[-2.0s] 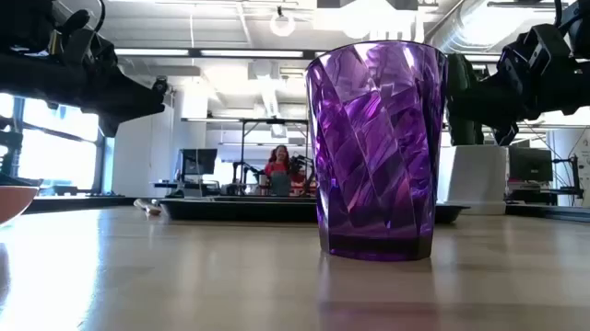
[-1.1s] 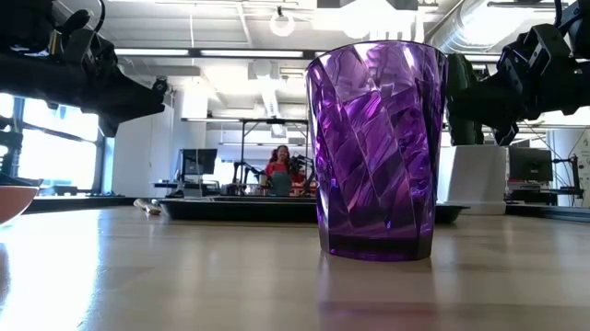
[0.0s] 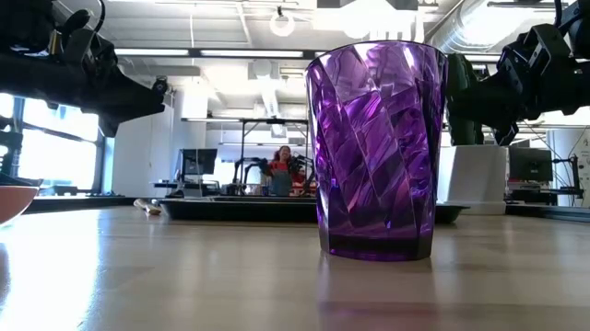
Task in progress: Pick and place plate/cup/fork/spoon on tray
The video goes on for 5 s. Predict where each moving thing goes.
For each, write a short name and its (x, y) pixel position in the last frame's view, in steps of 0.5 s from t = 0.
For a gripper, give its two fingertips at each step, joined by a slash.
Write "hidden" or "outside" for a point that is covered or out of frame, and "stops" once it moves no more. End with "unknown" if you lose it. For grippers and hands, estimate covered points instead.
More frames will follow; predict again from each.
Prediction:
robot's left gripper: (165, 109)/(164, 102) (165, 109)/(164, 102) (165, 109)/(164, 102) (165, 109)/(164, 102) (165, 110)/(165, 102) (165, 111)/(165, 103) (165, 112)/(168, 100) (163, 59)/(166, 45) (167, 50)/(174, 39) (170, 95)/(182, 87) (158, 137)/(172, 133)

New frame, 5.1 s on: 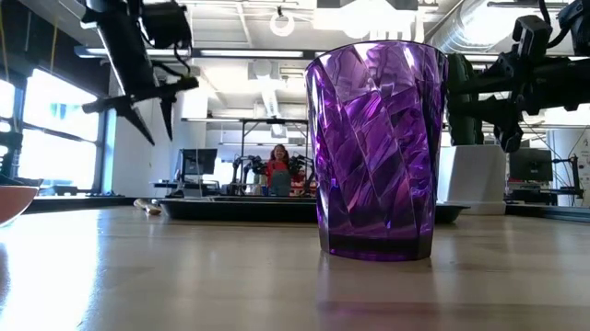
metal spoon: (147, 207) (147, 207) (147, 207) (147, 207) (147, 207) (148, 207) (148, 208) (147, 210) (186, 177) (213, 150) (218, 142)
robot's left gripper: (155, 146)/(170, 142) (147, 175)/(163, 173) (141, 187)/(157, 186) (141, 195)/(157, 195) (143, 205)/(160, 205) (141, 211)/(156, 211) (146, 211)/(151, 211) (147, 208)/(152, 209) (175, 185)/(180, 184) (220, 155)/(224, 153) (212, 131)/(217, 129)

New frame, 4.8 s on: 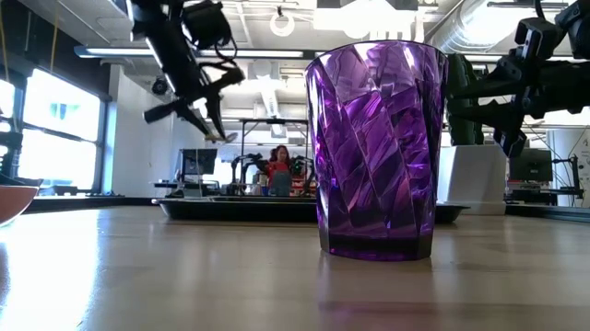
metal spoon: (219, 138) (215, 149) (214, 181) (213, 200) hidden hidden hidden hidden hidden hidden hidden
robot's left gripper: (217, 140)/(221, 138) (212, 153)/(218, 151) (215, 201)/(221, 201) (211, 209)/(217, 208) (209, 209)/(219, 208) (208, 209)/(220, 208) (209, 209)/(221, 208) (218, 172)/(230, 169) (238, 109)/(247, 103) (237, 91)/(244, 84) (237, 91)/(244, 84)
robot's right gripper: (453, 99)/(451, 114) (450, 99)/(449, 114) (451, 99)/(450, 114) (451, 99)/(450, 114) (451, 99)/(450, 114) (451, 99)/(450, 114) (452, 98)/(451, 113) (461, 50)/(458, 67) outside (545, 19)/(570, 37) outside

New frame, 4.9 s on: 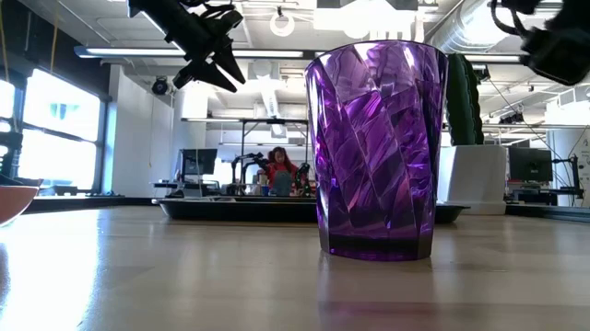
fork with pink handle: hidden hidden hidden hidden hidden hidden (570, 172) (540, 85) (468, 73) hidden hidden
robot's right gripper: outside outside outside outside outside outside outside (522, 94)/(524, 95) (449, 69)/(451, 69) (390, 79)/(392, 79) (337, 71)/(338, 71)

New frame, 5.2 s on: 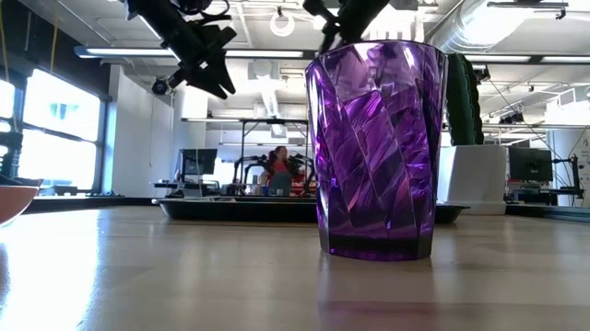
fork with pink handle: hidden (290, 63) (269, 51) (251, 114) (238, 174) (236, 197) (238, 200) (240, 200) hidden hidden hidden
robot's left gripper: (227, 98)/(234, 94) (208, 88)/(215, 84) (202, 87)/(209, 83) (188, 94)/(195, 92) (186, 95)/(193, 94) (185, 96)/(193, 94) (185, 96)/(192, 95) (185, 96)/(192, 95) (185, 96)/(192, 95) (185, 96)/(193, 95) (180, 99)/(186, 98)
robot's right gripper: (316, 65)/(317, 66) (298, 48)/(298, 49) (275, 36)/(276, 37) (254, 108)/(255, 109) (238, 167)/(240, 168) (238, 198)/(240, 199) (242, 200)/(243, 201) (240, 199)/(246, 202) (241, 200)/(247, 202) (243, 200)/(248, 202) (237, 180)/(243, 182)

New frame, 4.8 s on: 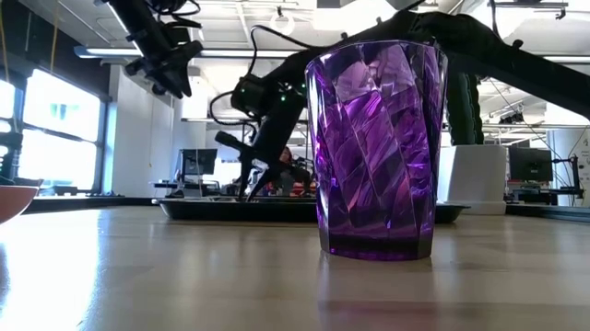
orange plate: (13, 202) (13, 202) (13, 202) (13, 202) (13, 202) (13, 202) (13, 202) (13, 202) (21, 199) (36, 194) (44, 190)
robot's left gripper: (183, 98)/(190, 97) (171, 91)/(177, 89) (165, 65)/(167, 59) (146, 70)/(141, 60) (91, 95)/(79, 84) (26, 132)/outside (15, 173)/outside (9, 200)/outside outside outside (57, 163)/(57, 163)
robot's right gripper: (242, 196)/(247, 199) (247, 142)/(252, 145) (261, 61)/(266, 65) outside outside outside stops

